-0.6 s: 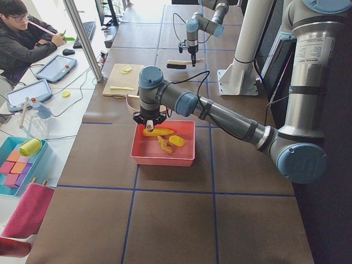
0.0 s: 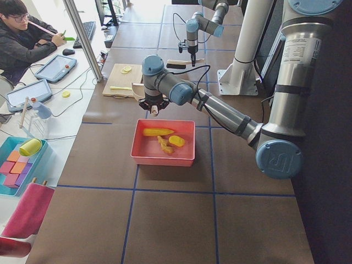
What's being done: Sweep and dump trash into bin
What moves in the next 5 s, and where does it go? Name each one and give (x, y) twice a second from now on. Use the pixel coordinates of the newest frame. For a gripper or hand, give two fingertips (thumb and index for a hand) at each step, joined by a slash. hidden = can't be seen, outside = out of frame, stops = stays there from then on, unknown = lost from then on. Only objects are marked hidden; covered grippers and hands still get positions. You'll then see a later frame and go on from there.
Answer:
pink dustpan: (151, 94) (160, 91) (169, 88) (174, 87) (176, 88) stops
hand brush with black bristles: (182, 64) (182, 64) (182, 64) (182, 64) (182, 64) (183, 64) (182, 64) (181, 63) (177, 58) (170, 51) (173, 39)
seated person's hand: (62, 35)/(65, 38) (62, 35)/(65, 38) (62, 35)/(65, 38) (62, 35)/(65, 38) (62, 35)/(65, 38) (62, 35)/(65, 38) (62, 35)/(65, 38) (62, 35)/(65, 38) (62, 35)/(65, 38) (62, 35)/(65, 38) (54, 30)/(58, 33)
robot's left gripper: (156, 108)/(162, 108) (166, 101)/(172, 101) (169, 99)/(174, 99) (172, 100)/(177, 100) (176, 102)/(180, 102) (174, 100)/(182, 101) (169, 90)/(182, 91) (156, 95)/(170, 94) (141, 115)/(156, 110) (140, 160)/(152, 147) (146, 187)/(155, 169)
robot's right gripper: (193, 68)/(193, 66) (193, 68)/(193, 66) (193, 68)/(193, 66) (193, 68)/(193, 66) (194, 68)/(193, 66) (194, 68)/(194, 66) (194, 68)/(194, 66) (193, 68)/(193, 66) (188, 63)/(188, 61) (181, 52)/(180, 50) (181, 36)/(180, 35)

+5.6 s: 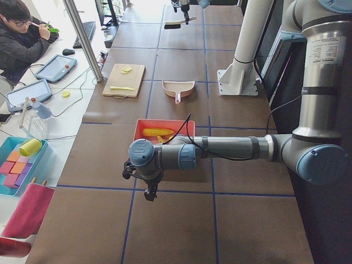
robot's right gripper: (187, 27)/(187, 25) (189, 28)/(188, 27) (188, 30)/(187, 29) (187, 32)/(186, 29) (186, 29)/(186, 25) (185, 23)/(184, 19) (186, 10)/(185, 6) (187, 9)/(186, 4) (186, 9)/(185, 4) (183, 9)/(182, 4) (183, 9)/(182, 4)

